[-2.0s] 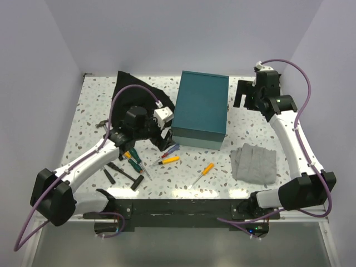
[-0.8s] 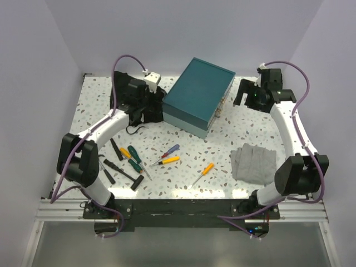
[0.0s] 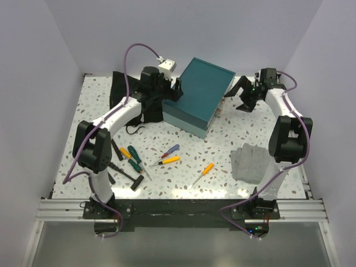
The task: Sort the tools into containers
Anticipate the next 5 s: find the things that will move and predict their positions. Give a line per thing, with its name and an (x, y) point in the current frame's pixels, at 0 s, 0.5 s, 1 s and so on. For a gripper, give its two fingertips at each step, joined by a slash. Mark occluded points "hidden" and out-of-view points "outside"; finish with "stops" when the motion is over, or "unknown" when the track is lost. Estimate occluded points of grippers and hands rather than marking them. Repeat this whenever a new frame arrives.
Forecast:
clear lower drawer: (200, 106) (200, 106) (200, 106) (200, 106) (200, 106) (200, 106) (200, 106) (210, 109) (229, 116) (236, 120) (236, 120)
robot's left gripper: (168, 87)/(183, 93) (167, 90)/(182, 95) (170, 92)/(185, 97) (170, 92)/(184, 97) (170, 92)/(185, 98) (170, 92)/(185, 98) (169, 92)/(185, 98) (169, 92)/(185, 98) (170, 92)/(185, 97) (171, 90)/(187, 96) (158, 75)/(176, 82)
robot's right gripper: (225, 96)/(236, 108) (223, 97)/(234, 108) (222, 100)/(233, 111) (222, 106)/(233, 117) (226, 106)/(237, 117) (224, 113)/(234, 125) (220, 110)/(229, 122) (226, 113)/(236, 124) (248, 124)/(257, 136) (258, 120)/(268, 133) (237, 99)/(254, 99)

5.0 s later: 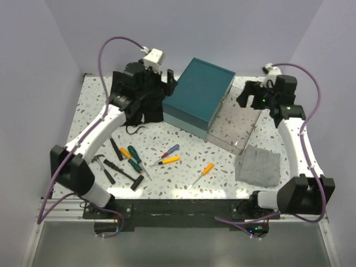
large claw hammer: (111, 139) (111, 139) (111, 139) (111, 139) (111, 139) (111, 139) (111, 139) (111, 138) (117, 126) (167, 74) (237, 103)
robot's left gripper: (159, 75)/(177, 82) (110, 97)/(131, 98) (91, 100)/(113, 101) (98, 105)/(117, 110) (96, 108)/(116, 112) (98, 130)/(111, 130) (106, 135)/(116, 134) (110, 138)/(112, 138) (111, 123)/(112, 123) (158, 80)/(159, 80) (237, 103)/(237, 103)
robot's right gripper: (237, 99)/(254, 99) (188, 128)/(198, 111) (182, 147)/(181, 131) (177, 161)/(172, 148) (176, 162)/(172, 152) (171, 156)/(169, 143) (165, 139)/(168, 124) (170, 140)/(173, 125) (179, 122)/(186, 106) (227, 83)/(246, 79) (267, 96)/(289, 103)

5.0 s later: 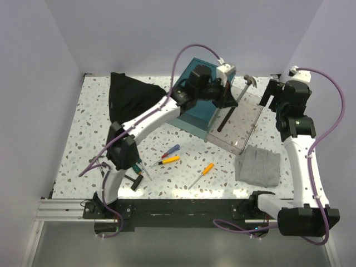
large claw hammer: (238, 102) (234, 115) (233, 122) stops
black mallet: (123, 175) (123, 175) (123, 175) (123, 175) (123, 175) (123, 175) (123, 175) (126, 168) (195, 126) (241, 108) (237, 118)
robot's left gripper: (237, 102)/(237, 103) (235, 115)/(235, 115) (234, 104)/(244, 112) (133, 66)/(149, 70) (92, 127)/(107, 123) (61, 120)/(78, 112) (64, 123)/(81, 115) (69, 122)/(85, 115) (88, 115)/(101, 110) (88, 131)/(102, 125) (84, 138)/(99, 132)
robot's right gripper: (267, 96)/(289, 102) (266, 110)/(288, 116) (261, 114)/(282, 120) (231, 110)/(248, 107) (151, 155)/(156, 139) (126, 176)/(131, 161) (124, 179)/(129, 167) (129, 170)/(129, 169) (200, 70)/(201, 70) (241, 109)/(242, 110) (237, 122)/(237, 122)

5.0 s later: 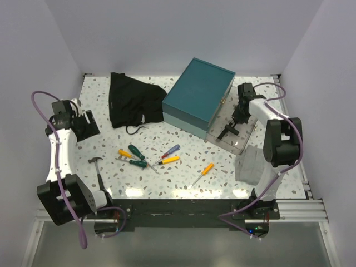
small claw hammer: (98, 173) (98, 173) (98, 173) (98, 172) (95, 167) (105, 145) (145, 95) (181, 95) (216, 110) (229, 118) (229, 118)
robot's left gripper: (84, 138)/(99, 132) (86, 144)/(101, 138) (85, 144)/(95, 141) (90, 161)/(100, 161) (92, 162)/(97, 162) (103, 136)/(103, 136) (141, 88)/(142, 88) (220, 88)/(220, 89) (239, 115)/(239, 115) (232, 87)/(243, 99) (178, 69)/(178, 69)
robot's right gripper: (236, 122)/(237, 122) (235, 113)/(241, 116) (232, 106)/(244, 112) (231, 104)/(244, 110) (229, 94)/(242, 100) (234, 87)/(248, 91) (247, 93)/(262, 98) (266, 110)/(279, 120) (268, 114)/(281, 124) (264, 117)/(276, 126) (268, 122)/(268, 122)

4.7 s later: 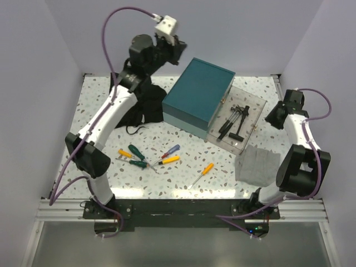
clear lower drawer: (236, 120) (236, 120) (227, 116) (207, 108) (200, 106) (200, 106) (200, 106) hidden hidden hidden hidden
clear upper drawer: (203, 96) (203, 96) (203, 96) (203, 96) (203, 96) (203, 96) (203, 96) (222, 104) (234, 109) stops
large claw hammer: (231, 123) (231, 123) (223, 119) hidden hidden hidden hidden hidden hidden hidden hidden
black mallet: (240, 125) (240, 125) (232, 121) hidden hidden hidden hidden hidden hidden hidden hidden
small claw hammer: (229, 118) (229, 118) (221, 115) hidden hidden hidden hidden hidden hidden hidden hidden
robot's left gripper: (188, 45)/(189, 46) (182, 91)/(182, 91) (183, 91)/(183, 91) (187, 92)/(187, 92) (188, 92)/(188, 92) (189, 93)/(189, 93) (189, 93)/(189, 93) (189, 93)/(189, 93) (189, 86)/(191, 88) (144, 101)/(150, 113) (144, 143)/(142, 152)
robot's right gripper: (267, 121)/(272, 124) (265, 122)/(265, 122) (250, 119)/(250, 119) (220, 108)/(221, 108) (224, 101)/(228, 106) (224, 94)/(227, 100) (225, 100)/(229, 105) (248, 109)/(253, 115) (259, 106)/(265, 112) (263, 94)/(270, 100) (260, 96)/(266, 102)

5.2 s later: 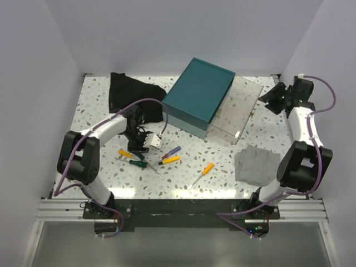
long green screwdriver: (142, 157) (143, 156) (154, 139) (184, 111) (230, 73) (245, 92) (242, 108) (236, 118) stops
blue and red screwdriver: (169, 154) (169, 154) (171, 146) (173, 144) stops
yellow screwdriver with black collar: (166, 161) (166, 161) (173, 152) stops
robot's left gripper: (144, 146)/(141, 155) (139, 151)/(137, 156) (148, 134)/(146, 138) (184, 106)/(183, 111) (228, 79)/(230, 81) (243, 96)/(245, 99) (241, 102)/(246, 108) (234, 72)/(241, 82) (136, 71)/(151, 82) (97, 88)/(113, 92) (98, 84)/(112, 88)
robot's right gripper: (260, 99)/(266, 105) (260, 99)/(266, 105) (260, 99)/(266, 105) (261, 99)/(266, 106) (264, 99)/(270, 107) (264, 99)/(268, 106) (262, 104)/(265, 111) (260, 82)/(269, 88) (197, 162)/(195, 148) (211, 175)/(204, 165) (207, 171)/(206, 170)

